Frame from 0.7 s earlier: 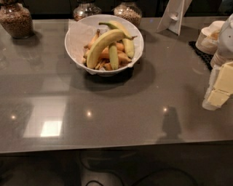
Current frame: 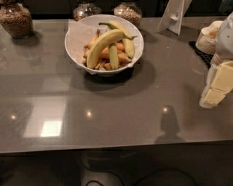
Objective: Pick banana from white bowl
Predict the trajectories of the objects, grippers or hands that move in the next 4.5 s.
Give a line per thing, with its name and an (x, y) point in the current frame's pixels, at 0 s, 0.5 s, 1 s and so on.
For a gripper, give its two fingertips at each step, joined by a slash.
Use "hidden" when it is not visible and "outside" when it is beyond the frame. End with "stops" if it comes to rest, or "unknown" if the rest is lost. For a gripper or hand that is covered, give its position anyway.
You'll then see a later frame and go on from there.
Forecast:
robot gripper with cream fingers: (206, 105)/(201, 39) (172, 91)/(163, 31) (141, 72)/(125, 14) (138, 69)/(122, 14) (133, 64)/(116, 16) (125, 57)/(112, 19) (118, 52)/(108, 24) (112, 48)/(105, 28) (109, 45)/(107, 30) (111, 43)/(109, 28)

